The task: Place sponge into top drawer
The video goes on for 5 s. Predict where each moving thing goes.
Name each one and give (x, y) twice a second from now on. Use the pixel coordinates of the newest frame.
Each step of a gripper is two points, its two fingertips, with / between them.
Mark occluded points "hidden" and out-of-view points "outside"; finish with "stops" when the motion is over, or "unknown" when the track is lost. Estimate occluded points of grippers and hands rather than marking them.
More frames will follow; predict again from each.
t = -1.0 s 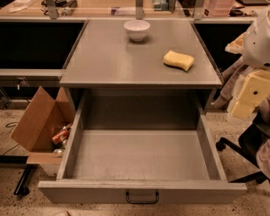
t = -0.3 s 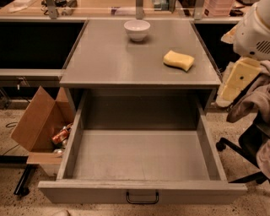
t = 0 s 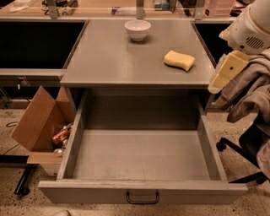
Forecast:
yellow sponge: (178, 61) (178, 61) (178, 61) (178, 61) (178, 61) (178, 61) (178, 61) (177, 60) (172, 59) (167, 60) (161, 69)
robot gripper: (213, 91)/(212, 80) (199, 82)/(199, 73) (194, 80)/(194, 71) (189, 77)/(189, 69) (179, 71)/(180, 63) (173, 70)/(174, 62) (170, 69)/(173, 60) (169, 67)/(172, 58) (167, 65)/(170, 56) (164, 65)/(167, 57) (158, 74)/(162, 65)

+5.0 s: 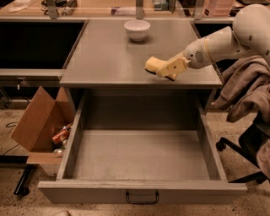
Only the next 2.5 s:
yellow sponge: (161, 69) (168, 80) (175, 92) (181, 103) (185, 116) (182, 122)
robot gripper: (158, 74)/(162, 65) (165, 87)/(168, 76) (172, 100)/(175, 87) (178, 112)/(181, 98) (181, 124)/(184, 110) (180, 129)/(182, 116)

